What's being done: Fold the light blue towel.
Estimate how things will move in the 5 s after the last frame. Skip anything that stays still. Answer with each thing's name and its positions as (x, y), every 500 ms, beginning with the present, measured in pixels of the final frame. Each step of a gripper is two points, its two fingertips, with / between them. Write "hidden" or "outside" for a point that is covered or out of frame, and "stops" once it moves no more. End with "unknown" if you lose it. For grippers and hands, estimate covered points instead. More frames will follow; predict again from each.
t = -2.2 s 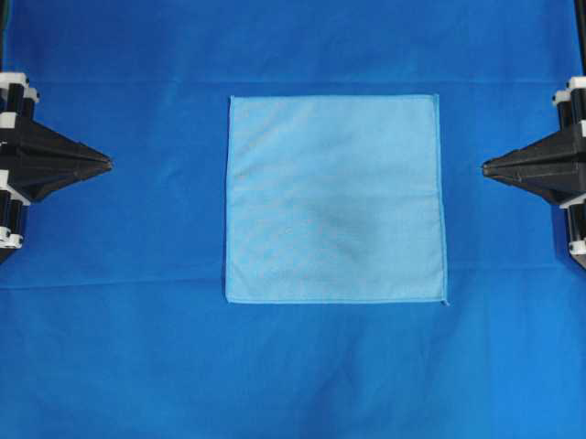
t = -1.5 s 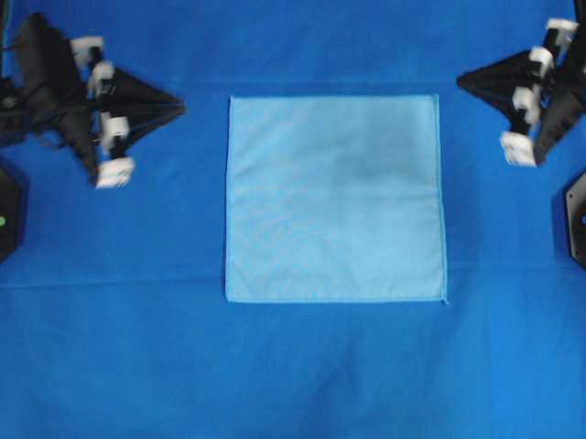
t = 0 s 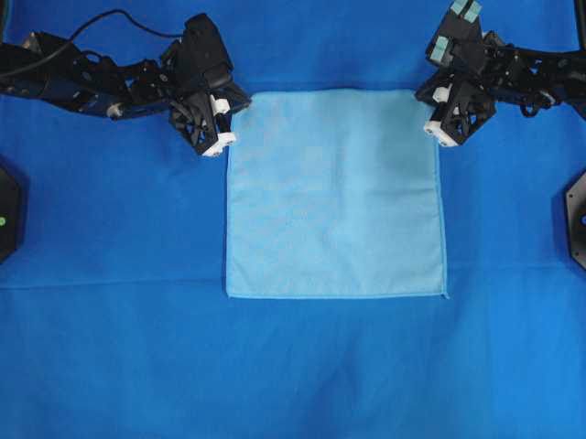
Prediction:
light blue towel: (335, 194) (335, 186) (335, 193) (335, 216) (336, 234) (335, 241) stops
robot's left gripper: (243, 97)/(246, 104) (244, 83)/(247, 89) (248, 93)/(250, 100) (246, 178)/(247, 186) (244, 259)/(243, 267) (249, 271)/(248, 280) (253, 254)/(247, 297) (260, 200)/(258, 241) (255, 176)/(256, 216) (251, 182)/(252, 213) (246, 192)/(246, 199)
robot's right gripper: (422, 100)/(430, 86) (427, 90)/(435, 76) (429, 92)/(437, 77) (429, 170)/(435, 155) (431, 248)/(435, 232) (426, 265)/(429, 249) (421, 286)/(428, 233) (417, 233)/(430, 184) (420, 211)/(437, 166) (420, 210)/(433, 173) (423, 198)/(428, 183)

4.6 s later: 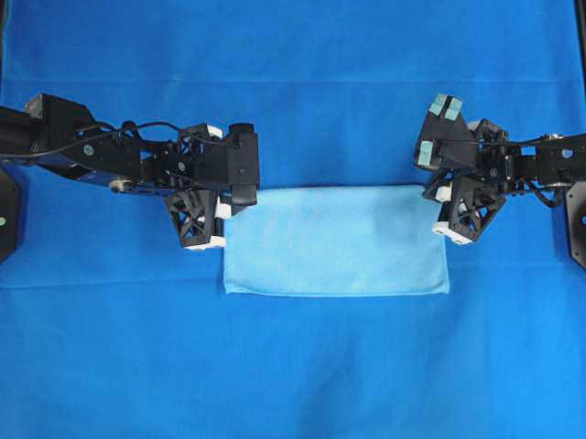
light blue towel: (335, 241) (335, 240) (341, 200) (346, 159) (341, 153) (335, 147) (333, 141) (380, 146) (397, 154) (360, 159) (336, 163)
robot's left gripper: (249, 189)/(250, 207) (245, 192)/(245, 199) (256, 169)/(256, 177) (252, 147)/(252, 156) (263, 197)/(262, 206) (314, 242)/(313, 251) (339, 244)/(337, 253) (394, 253)/(392, 262) (434, 260)/(432, 270) (347, 257)/(345, 266) (313, 257)/(312, 266)
robot's right gripper: (422, 202)/(430, 181) (422, 197)/(427, 182) (432, 169)/(439, 153) (449, 142)/(456, 124) (435, 93)/(444, 75) (367, 26)/(376, 9) (329, 9)/outside (374, 21)/(384, 4) (413, 33)/(423, 16) (337, 45)/(345, 28) (319, 50)/(327, 33)

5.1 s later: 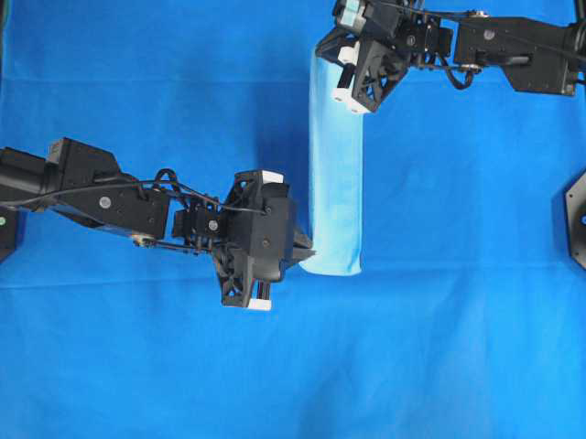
light blue towel: (335, 165) (330, 166) (306, 168) (306, 168) (306, 168) (306, 168) (306, 168) (306, 168) (307, 165) stops
robot's left gripper: (313, 257)/(312, 265) (313, 233)/(307, 273) (285, 212)/(275, 272) (231, 153)/(229, 215) (201, 135)/(203, 197) (224, 93)/(234, 151) (259, 50)/(278, 98) (263, 46)/(284, 89) (273, 66)/(276, 72) (277, 60)/(280, 66) (280, 58)/(282, 65)
robot's right gripper: (316, 50)/(323, 34) (309, 66)/(332, 16) (328, 63)/(351, 13) (391, 111)/(411, 58) (411, 141)/(428, 89) (386, 113)/(408, 64) (351, 78)/(377, 36) (338, 91)/(361, 52) (345, 80)/(354, 66) (352, 72)/(362, 58) (351, 66)/(361, 51)

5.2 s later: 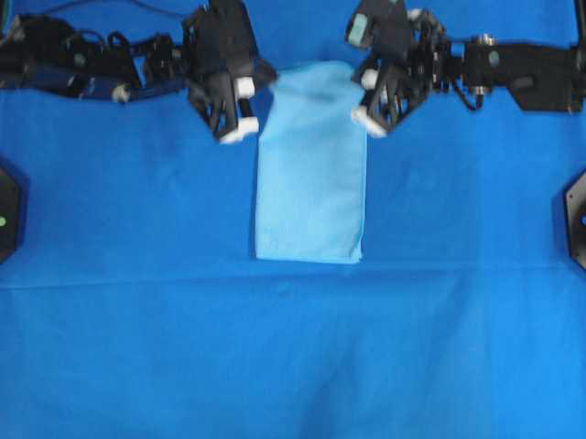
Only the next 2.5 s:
light blue towel: (311, 165) (309, 196) (309, 206) stops
robot's left gripper: (282, 70)/(284, 78) (272, 173)/(272, 181) (268, 228)/(267, 236) (267, 228)/(265, 238) (274, 210)/(264, 260) (248, 190)/(238, 246)
robot's right gripper: (347, 83)/(357, 68) (355, 159)/(363, 141) (353, 209)/(360, 191) (347, 218)/(353, 200) (326, 240)/(342, 189) (346, 223)/(365, 165)

